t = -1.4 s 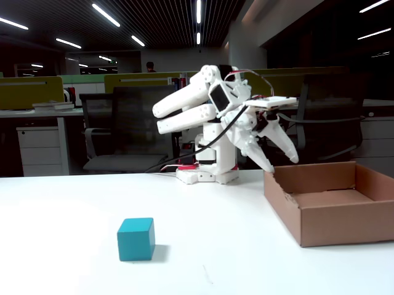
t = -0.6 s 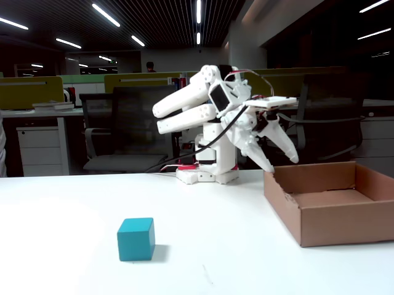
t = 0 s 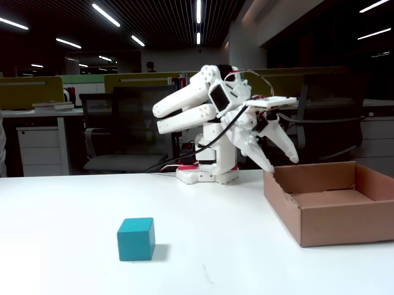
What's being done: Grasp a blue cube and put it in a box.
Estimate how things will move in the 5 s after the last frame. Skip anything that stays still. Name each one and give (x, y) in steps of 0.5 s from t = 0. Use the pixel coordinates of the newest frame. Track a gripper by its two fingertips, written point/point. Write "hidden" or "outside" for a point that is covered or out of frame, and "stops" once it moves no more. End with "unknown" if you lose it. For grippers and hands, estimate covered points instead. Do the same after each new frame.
white robot gripper: (272, 171)/(297, 162) (272, 171)/(297, 162) (272, 171)/(297, 162) (272, 171)/(297, 162) (272, 171)/(297, 162) (272, 171)/(297, 162) (272, 171)/(297, 162) (272, 171)/(297, 162) (272, 171)/(297, 162) (272, 171)/(297, 162) (269, 159)/(295, 149)

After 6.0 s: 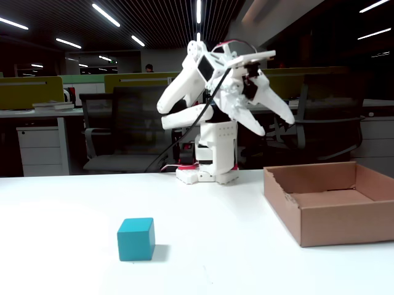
blue cube: (136, 239) (136, 239) (136, 239) (136, 239) (136, 239) (136, 239) (136, 239) (136, 239) (134, 240) (135, 238) (187, 199)
white robot gripper: (263, 135)/(292, 123) (240, 117)/(284, 106) (199, 123)/(249, 117) (156, 148)/(210, 146) (123, 180)/(184, 176) (107, 209)/(176, 205) (106, 226)/(168, 224) (110, 240)/(166, 240) (113, 242)/(153, 245) (116, 241)/(155, 244) (168, 202)/(207, 203)

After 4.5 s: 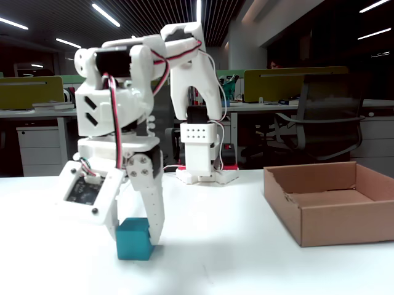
blue cube: (135, 238) (187, 199) (239, 159) (285, 132) (308, 155) (331, 178) (328, 198) stops
white robot gripper: (116, 241)/(155, 244) (168, 202)/(207, 203) (220, 163)/(259, 162) (267, 137)/(305, 133) (292, 159)/(328, 155) (317, 182)/(350, 177) (315, 202)/(347, 199) (314, 202)/(356, 200) (312, 184)/(358, 180) (295, 157)/(337, 151) (272, 146)/(311, 136)

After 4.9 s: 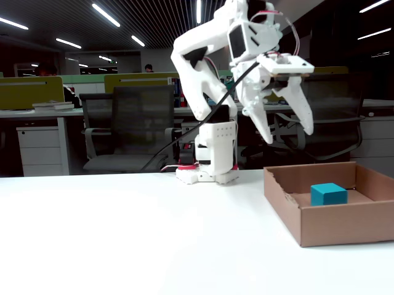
white robot gripper: (270, 143)/(310, 134) (279, 156)/(316, 144) (286, 160)/(318, 147) (277, 173)/(307, 161) (268, 178)/(298, 167) (262, 180)/(291, 170) (259, 181)/(288, 172) stops

